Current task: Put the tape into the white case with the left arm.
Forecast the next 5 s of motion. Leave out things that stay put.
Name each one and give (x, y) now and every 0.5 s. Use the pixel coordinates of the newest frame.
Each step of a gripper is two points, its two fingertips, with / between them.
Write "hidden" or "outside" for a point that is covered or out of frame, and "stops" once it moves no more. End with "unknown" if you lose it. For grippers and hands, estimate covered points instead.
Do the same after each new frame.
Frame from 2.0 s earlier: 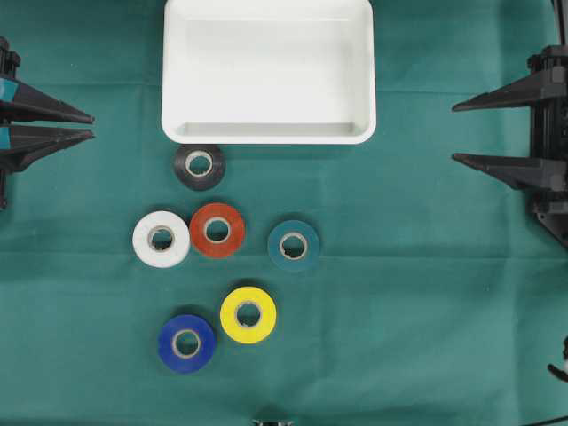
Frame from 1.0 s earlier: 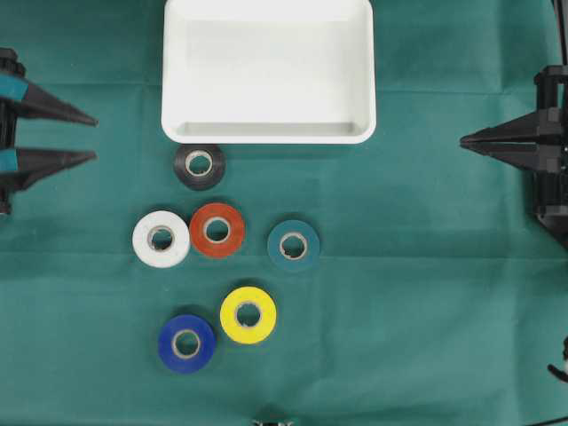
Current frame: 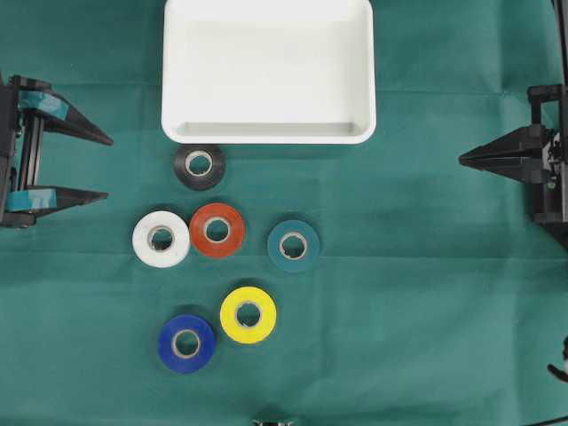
yellow tape roll: (248, 315) (248, 315) (248, 315) (248, 315) (248, 315) (248, 315) (248, 315) (248, 317) (251, 329) (259, 285) (268, 187)
robot's left gripper: (130, 134)/(123, 205) (134, 190)/(113, 257) (170, 212)/(147, 278) (241, 247)/(220, 311) (282, 274)/(260, 336) (278, 271)/(258, 330) (282, 271)/(264, 328) (278, 290)/(274, 305) (285, 306)/(279, 321) (285, 266)/(281, 282) (295, 147)/(296, 162)

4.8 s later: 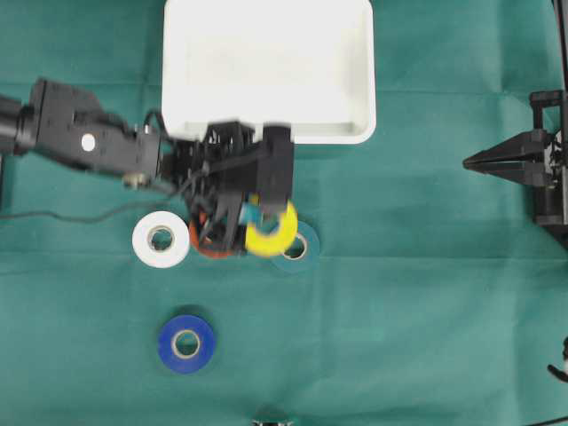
yellow tape roll: (268, 227) (269, 127) (263, 97) (258, 104) (254, 102) stops
robot's left gripper: (294, 198)/(293, 214) (288, 82)/(292, 97) (285, 61)/(290, 75) (275, 74)/(279, 87) (270, 55)/(286, 106) (238, 66)/(252, 120) (182, 94)/(192, 149) (136, 111)/(142, 167) (130, 133)/(130, 190) (119, 177)/(107, 232) (146, 181)/(134, 237)

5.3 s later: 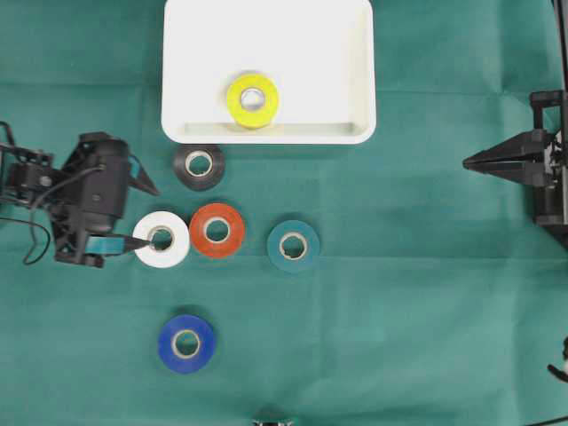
white tape roll: (161, 239) (161, 239) (161, 239) (159, 239) (155, 240) (151, 241) (167, 218) (194, 181) (197, 144) (200, 108) (209, 101)
robot's left gripper: (175, 188)/(164, 243) (180, 185)/(172, 238) (185, 188)/(177, 239) (182, 206)/(179, 221) (179, 211)/(176, 227) (176, 216)/(172, 233) (200, 209)/(198, 225) (216, 148)/(217, 165) (208, 65)/(214, 80) (213, 63)/(218, 77) (206, 43)/(226, 97)

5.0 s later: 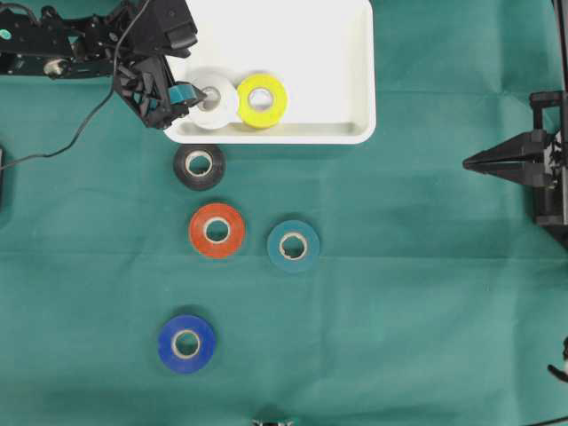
robot's left gripper: (206, 43)/(227, 97) (186, 47)/(207, 103) (150, 62)/(169, 119) (116, 68)/(135, 126) (88, 70)/(107, 130) (97, 105)/(104, 168) (104, 148)/(95, 211) (107, 161)/(96, 220) (156, 159)/(146, 216) (221, 161)/(210, 217) (247, 168)/(235, 224)

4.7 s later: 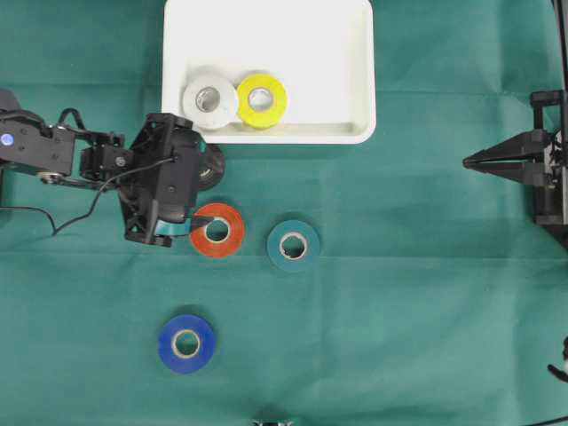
red tape roll: (217, 230) (217, 230) (217, 230) (217, 230) (217, 229) (223, 216) (236, 193) (248, 169) (265, 102) (270, 44) (275, 34)
robot's left gripper: (238, 165)/(228, 220) (246, 172)/(235, 227) (249, 178)/(238, 229) (250, 180)/(238, 230) (245, 199)/(242, 214) (248, 199)/(246, 215) (266, 207)/(262, 225) (276, 169)/(275, 186) (289, 67)/(292, 83) (286, 2)/(292, 17) outside/(299, 12)

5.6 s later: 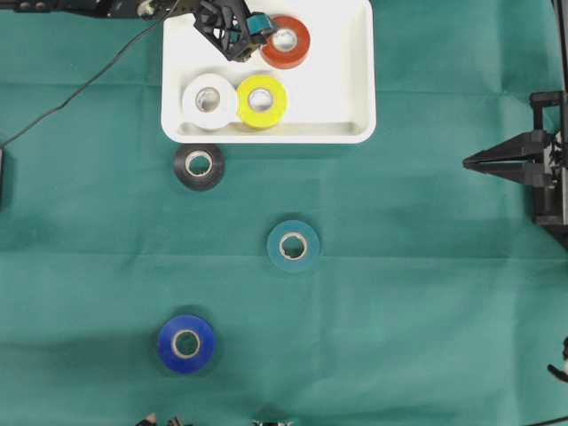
robot's left gripper: outside/(301, 19) outside/(256, 34) (178, 31)/(198, 81) (145, 52)/(164, 102) (149, 121)/(155, 173) (137, 159)/(133, 213) (142, 162)/(137, 215) (205, 166)/(202, 220) (261, 166)/(260, 219) (294, 173)/(293, 226) (310, 186)/(307, 239)

